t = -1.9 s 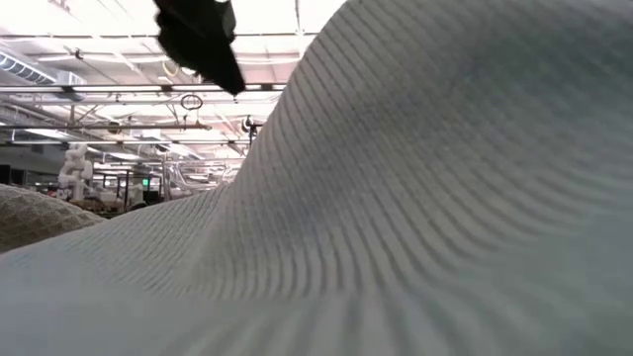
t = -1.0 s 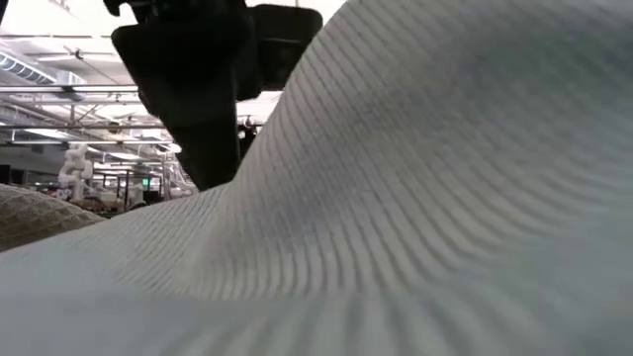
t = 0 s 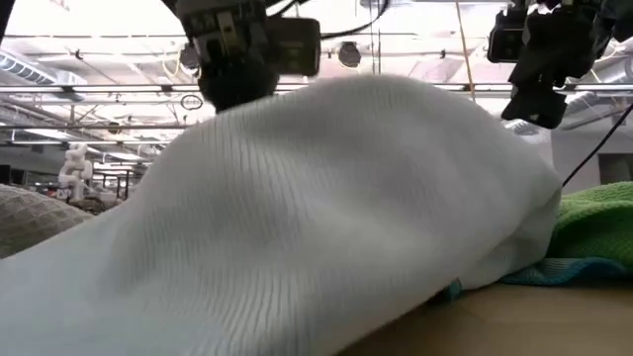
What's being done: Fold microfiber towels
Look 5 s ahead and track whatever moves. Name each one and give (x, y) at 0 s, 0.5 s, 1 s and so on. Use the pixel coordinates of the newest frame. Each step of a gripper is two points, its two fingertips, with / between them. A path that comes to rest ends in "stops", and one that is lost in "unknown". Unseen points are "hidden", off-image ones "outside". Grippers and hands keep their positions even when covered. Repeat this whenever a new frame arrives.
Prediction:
light blue towel with teal edging: (302, 218) (294, 222) (287, 227) (282, 225) (287, 235) (287, 235) (287, 235) (287, 235) (292, 221) (301, 202) (312, 183)
yellow towel: hidden hidden (203, 227) (203, 227) hidden hidden hidden hidden hidden (228, 188) hidden
robot's left gripper: (268, 161)/(268, 161) (254, 94)/(254, 94) (213, 94)/(212, 93) (120, 131)/(111, 117) (260, 129)/(268, 110) (236, 220)/(239, 213) (241, 218)/(245, 215) (211, 250)/(214, 249) (259, 172)/(259, 171) (303, 55)/(303, 54) (325, 14)/(325, 13)
robot's right gripper: (507, 95)/(504, 126) (448, 62)/(450, 96) (403, 77)/(400, 129) (355, 138)/(366, 189) (418, 142)/(425, 189) (451, 137)/(458, 175) (459, 143)/(465, 180) (458, 142)/(464, 180) (456, 140)/(463, 179) (408, 88)/(412, 136) (382, 13)/(373, 69)

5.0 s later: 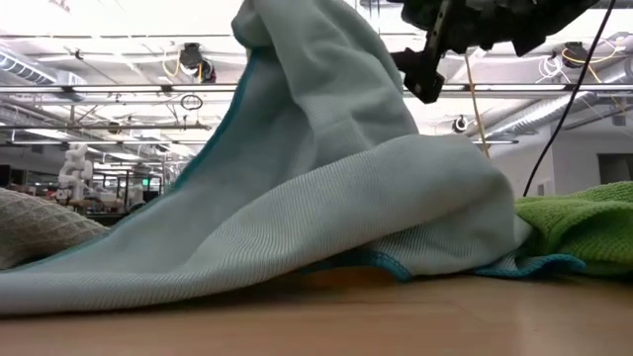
light blue towel with teal edging: (312, 183) (316, 178) (326, 178) (391, 156) (458, 108) (524, 37) (493, 35) (443, 56) (417, 73) (387, 86) (383, 84)
yellow towel: hidden (302, 153) hidden hidden (275, 205) (245, 219) (163, 219) (136, 217) stops
green towel: (584, 229) (584, 229) (584, 229) (577, 230) (564, 231) (549, 231) stops
gray waffle-weave towel: (40, 227) (40, 227) (40, 227) (40, 227) (40, 227) (31, 226) (16, 224) stops
robot's left gripper: (325, 14)/(325, 13) (334, 9)/(334, 7) (313, 36)/(314, 30) (301, 53)/(310, 24) (295, 122)/(304, 113) (251, 244)/(254, 242) (135, 183)/(138, 183) (277, 23)/(280, 13) outside outside (315, 26)/outside
robot's right gripper: (382, 13)/(373, 69) (383, 54)/(376, 104) (383, 43)/(383, 46) outside outside outside outside outside outside outside outside

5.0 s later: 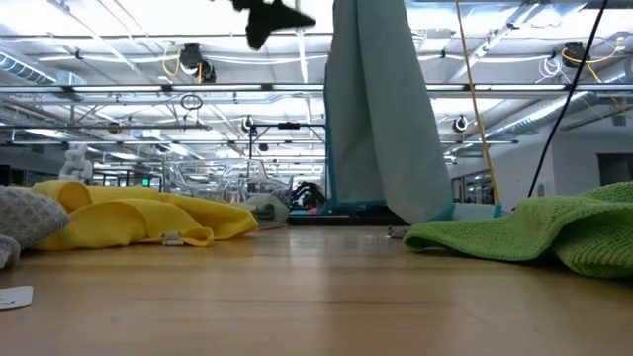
light blue towel with teal edging: (383, 84) (401, 69) (409, 59) (417, 49) (420, 44) (420, 47) (412, 108) (410, 171) (427, 189) (441, 195) (444, 201)
robot's left gripper: (315, 26)/outside (336, 94)/(338, 78) (346, 124)/(352, 115) (356, 125)/(361, 115) (373, 129)/(380, 121) (378, 128)/(378, 127) (325, 100)/(325, 100) (284, 126)/(284, 125) (299, 178)/(299, 178) (303, 179)/(303, 178) (311, 172)/(311, 172)
robot's right gripper: outside outside outside outside outside outside outside (441, 78)/(440, 82) (611, 97)/(598, 144) outside (484, 51)/(475, 98)

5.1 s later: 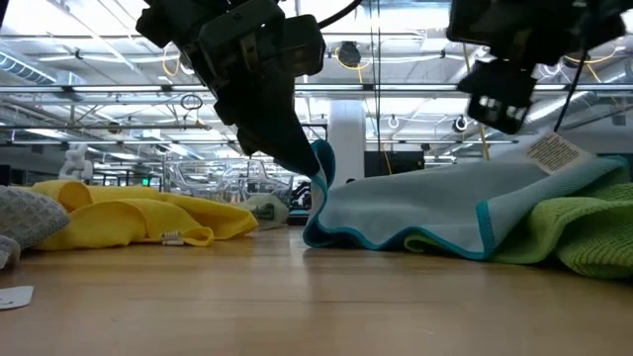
light blue towel with teal edging: (445, 203) (445, 204) (444, 208) (441, 211) (444, 214) (445, 215) (444, 217) (434, 208) (401, 152) (368, 95) (343, 55)
robot's left gripper: (312, 171)/(312, 171) (316, 169)/(316, 168) (317, 168)/(317, 168) (319, 168)/(319, 168) (319, 169)/(319, 169) (318, 169)/(318, 169) (320, 170)/(320, 170) (320, 171)/(320, 170) (311, 99)/(311, 99) outside outside
robot's right gripper: (466, 53)/(456, 99) (444, 153)/(434, 185) (473, 181)/(456, 207) (485, 212)/(463, 245) (490, 187)/(474, 213) (498, 194)/(483, 215) (479, 211)/(474, 218) (492, 218)/(481, 234) (461, 72)/(461, 73) outside outside

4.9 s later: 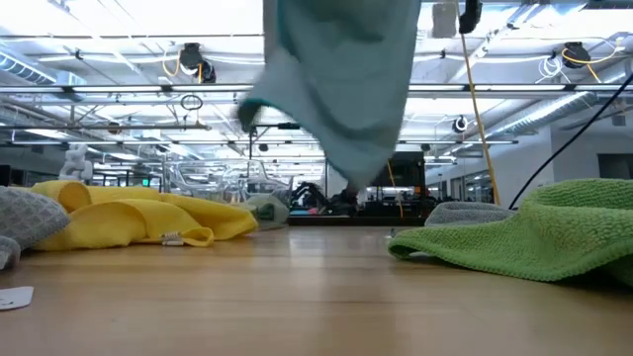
light blue towel with teal edging: (341, 49) (348, 78) (355, 107) (378, 104) (397, 88) (413, 104) (414, 121) (386, 113) (359, 106) (367, 85) (391, 92)
robot's left gripper: outside (244, 22)/(244, 22) outside outside outside outside (233, 80)/(234, 79) outside outside outside outside
robot's right gripper: outside (429, 18)/(429, 18) (468, 38)/(468, 38) outside outside outside (593, 25)/(593, 25) (528, 91)/(528, 91) outside outside outside

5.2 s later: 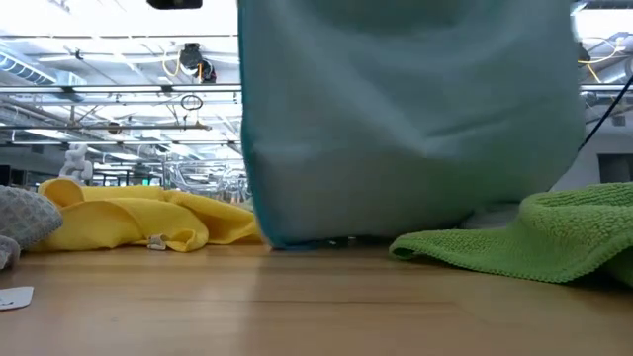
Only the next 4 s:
light blue towel with teal edging: (401, 104) (368, 104) (376, 94) (380, 131) (384, 168) (380, 201) (373, 213) (373, 218) (367, 230)
robot's left gripper: outside outside outside outside (257, 67)/(258, 66) (275, 130)/(276, 130) (273, 160)/(274, 159) (277, 174)/(280, 173) (269, 169)/(286, 157)
robot's right gripper: outside outside outside outside (605, 54)/(605, 54) (524, 167)/(524, 167) (504, 179)/(504, 179) (500, 184)/(503, 187) (502, 168)/(514, 184)

